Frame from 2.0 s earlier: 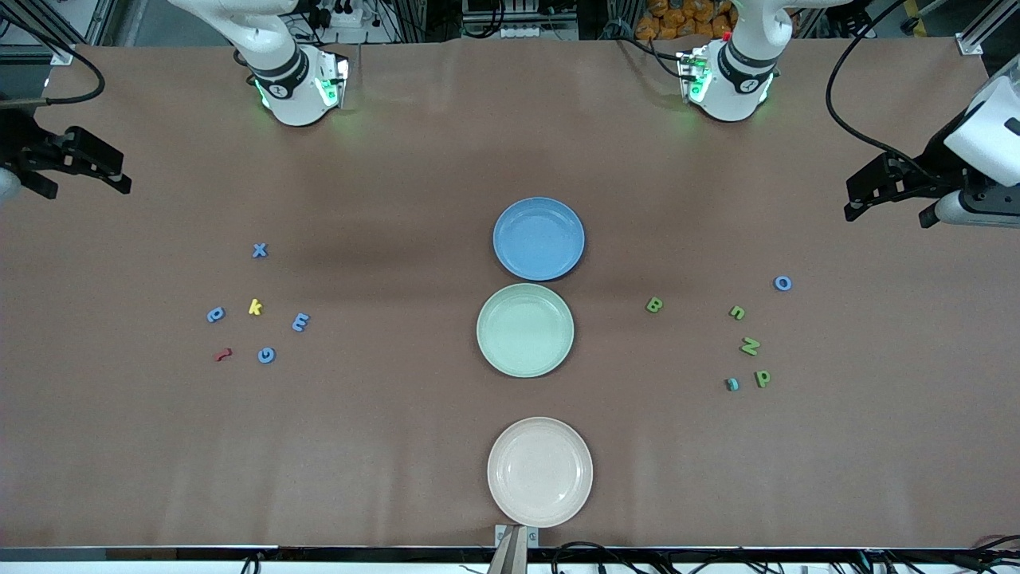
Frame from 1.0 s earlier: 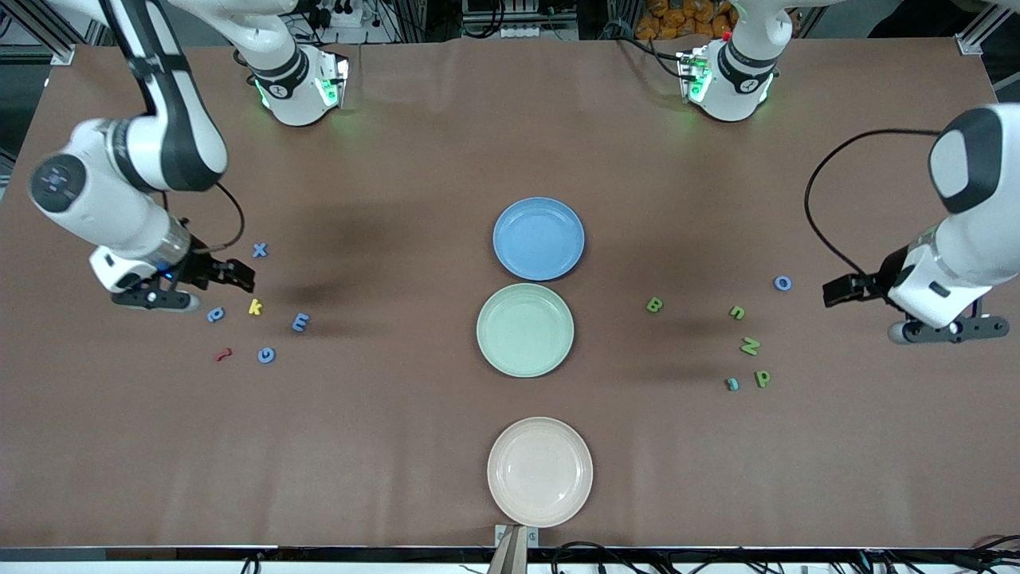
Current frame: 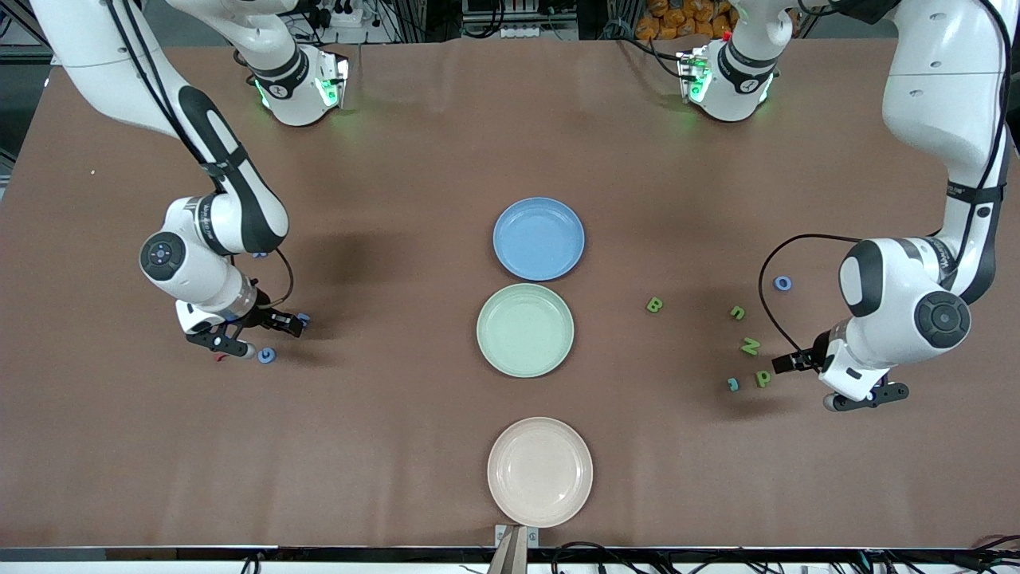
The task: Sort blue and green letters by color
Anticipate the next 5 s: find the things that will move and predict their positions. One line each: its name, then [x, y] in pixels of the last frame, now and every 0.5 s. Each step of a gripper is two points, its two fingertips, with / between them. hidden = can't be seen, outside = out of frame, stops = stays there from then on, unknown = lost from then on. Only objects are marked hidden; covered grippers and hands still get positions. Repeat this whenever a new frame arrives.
blue letter E: [300, 322] [300, 322] [300, 322] [336, 317] [400, 299] [471, 270] [508, 244] hidden hidden [518, 233] [518, 233]
robot's left gripper: [779, 369]/[821, 360] [768, 376]/[809, 364] [759, 377]/[798, 364] [749, 378]/[788, 365] [749, 380]/[788, 367] [751, 384]/[788, 371] [761, 384]/[773, 380] [762, 387]/[773, 383] [757, 385]/[768, 381] [664, 354]/[674, 348] [590, 321]/[600, 314]
robot's right gripper: [271, 325]/[298, 333] [280, 323]/[304, 332] [292, 324]/[305, 330] [306, 322]/[316, 326] [392, 304]/[401, 310] [460, 272]/[469, 279] [500, 244]/[509, 250] [518, 227]/[529, 236] [485, 243]/[516, 269] [355, 298]/[394, 321] [236, 334]/[280, 346]

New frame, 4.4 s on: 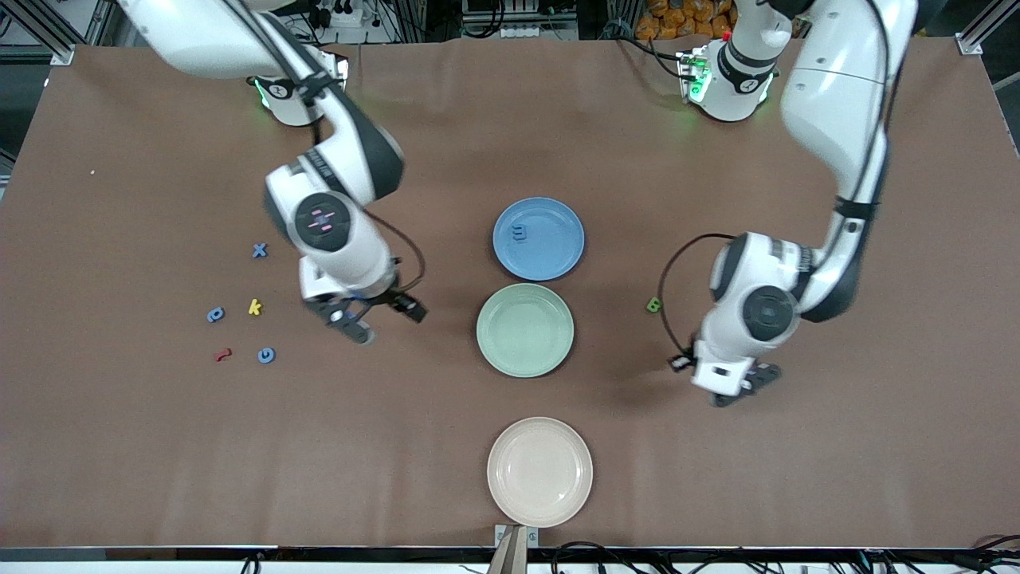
blue letter G: [266, 356] [266, 356] [266, 356] hidden [266, 356] hidden hidden hidden [537, 223] [536, 230] [534, 239]
robot's left gripper: [681, 360]/[692, 354] [596, 325]/[606, 318] [559, 315]/[568, 308] [542, 323]/[565, 308] [569, 333]/[606, 313] [616, 318]/[651, 294] [646, 313]/[670, 285] [654, 317]/[674, 285] [652, 326]/[671, 293] [647, 329]/[668, 297] [641, 327]/[662, 296]
robot's right gripper: [373, 291]/[411, 316] [250, 331]/[294, 344] [218, 358]/[255, 360] [243, 364]/[274, 363] [249, 359]/[278, 357] [257, 356]/[272, 355] [311, 338]/[326, 339] [410, 286]/[425, 290] [491, 238]/[506, 244] [519, 222]/[535, 229] [483, 236]/[519, 255]

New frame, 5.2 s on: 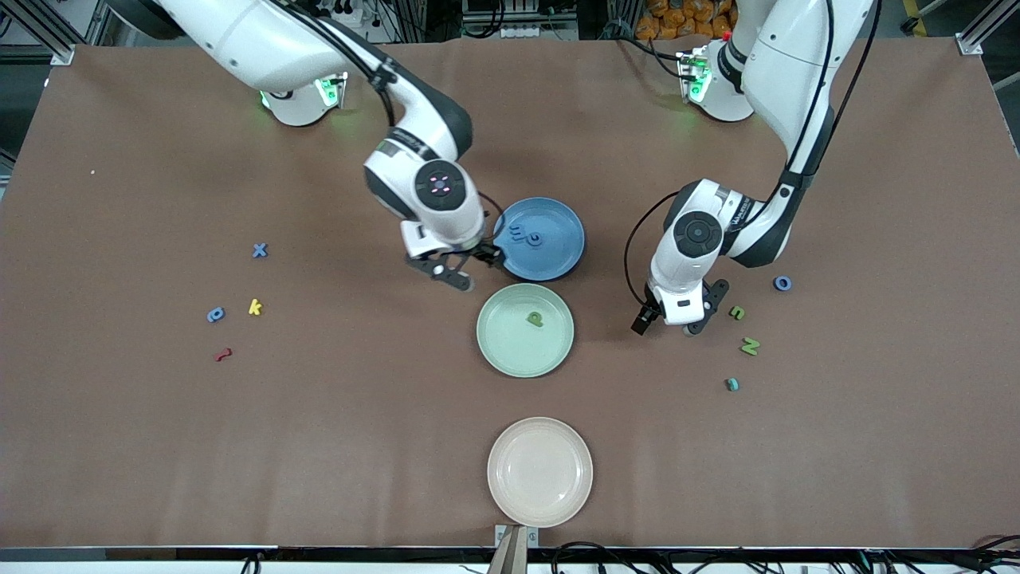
blue letter X: [260, 250] [260, 250] [260, 250] [260, 250] [260, 250] [260, 250] [291, 260] hidden hidden hidden [520, 258]
robot's left gripper: [641, 327]/[662, 296] [640, 326]/[661, 295] [642, 324]/[656, 304] [644, 320]/[651, 309] [607, 332]/[615, 320] [549, 318]/[558, 307] [546, 332]/[566, 309] [592, 346]/[622, 317] [652, 350]/[683, 323] [700, 334]/[727, 306] [724, 334]/[748, 304]
robot's right gripper: [452, 245]/[491, 263] [327, 292]/[371, 305] [238, 292]/[281, 294] [229, 270]/[263, 268] [248, 252]/[276, 250] [256, 251]/[271, 250] [274, 258]/[286, 257] [371, 265]/[382, 266] [488, 247]/[498, 251] [514, 249]/[527, 254] [473, 262]/[506, 283]

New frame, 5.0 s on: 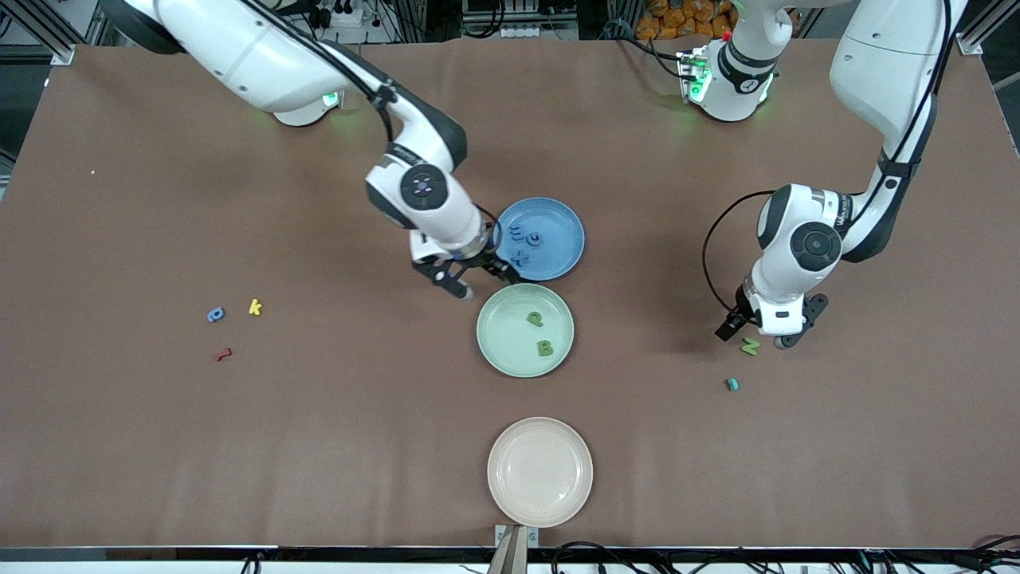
blue looped letter: [215, 314] hidden [215, 314] [215, 314] [215, 314] [223, 315] [232, 315] [313, 310] [451, 297] [528, 265] hidden
robot's left gripper: [723, 333]/[747, 304] [723, 335]/[747, 306] [723, 331]/[745, 302] [727, 333]/[747, 302] [726, 332]/[746, 302] [726, 332]/[746, 302] [731, 326]/[739, 313] [728, 325]/[734, 316] [680, 335]/[687, 327] [605, 329]/[613, 321] [560, 325]/[568, 317]
robot's right gripper: [476, 261]/[509, 281] [335, 295]/[375, 309] [194, 313]/[236, 316] [183, 320]/[217, 314] [193, 318]/[222, 312] [205, 319]/[227, 314] [211, 319]/[225, 316] [283, 324]/[298, 325] [431, 299]/[446, 304] [516, 257]/[530, 263] [518, 241]/[544, 254]

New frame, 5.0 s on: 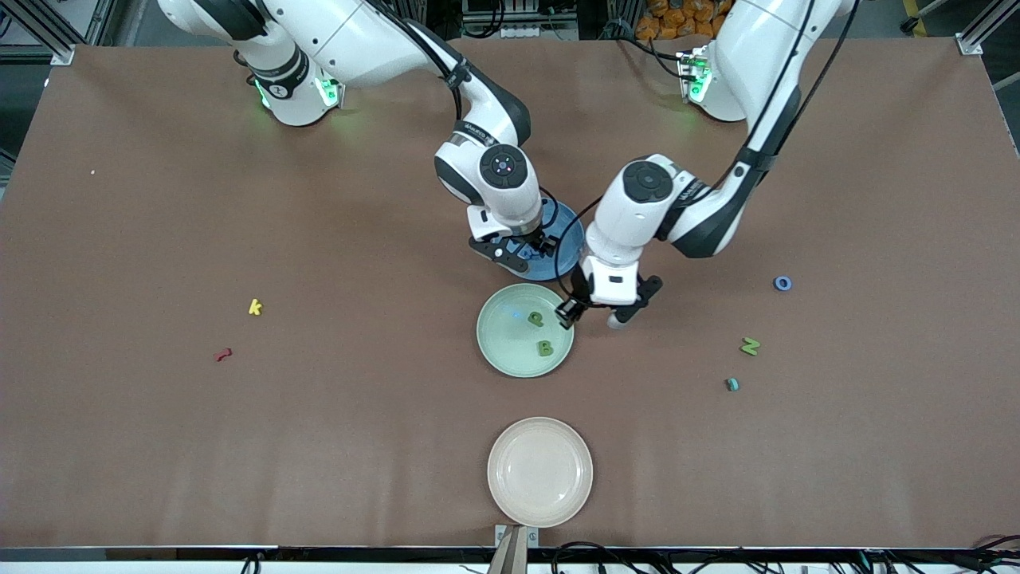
robot's left gripper: [562, 326]/[570, 318] [524, 327]/[535, 316] [557, 351]/[580, 320] [656, 375]/[676, 339] [718, 370]/[735, 334] [741, 365]/[755, 330] [744, 363]/[758, 328] [742, 364]/[756, 330] [742, 366]/[755, 333] [749, 360]/[754, 347] [733, 362]/[738, 350]
robot's right gripper: [519, 241]/[544, 253] [459, 255]/[500, 270] [350, 261]/[398, 271] [198, 239]/[253, 251] [73, 215]/[136, 222] outside/[71, 211] outside/[56, 209] [63, 221]/[126, 211] [61, 228]/[124, 219] [56, 235]/[119, 227] [49, 243]/[111, 238]

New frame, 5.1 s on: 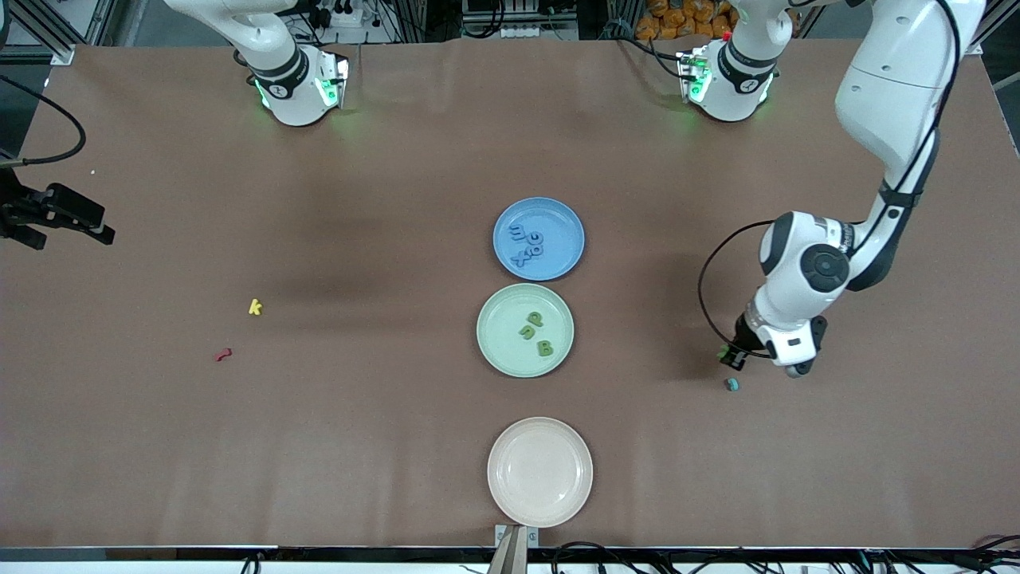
green letter N: [727, 351] [650, 340] [570, 310] [559, 311] [550, 312] stops
robot's left gripper: [725, 363]/[730, 351] [649, 355]/[656, 343] [567, 326]/[574, 314] [546, 320]/[562, 296] [626, 352]/[652, 318] [685, 358]/[718, 326] [740, 333]/[781, 307] [775, 270]/[823, 254] [855, 237]/[912, 226] [874, 206]/[942, 204] [867, 205]/[937, 207]
robot's right gripper: [46, 243]/[108, 238] [39, 240]/[100, 236] [34, 239]/[95, 236] [30, 237]/[92, 234] [26, 230]/[88, 227] [24, 228]/[87, 225] [28, 229]/[90, 225] [50, 229]/[114, 222] [54, 228]/[118, 220] [73, 221]/[140, 209] [83, 212]/[150, 198]

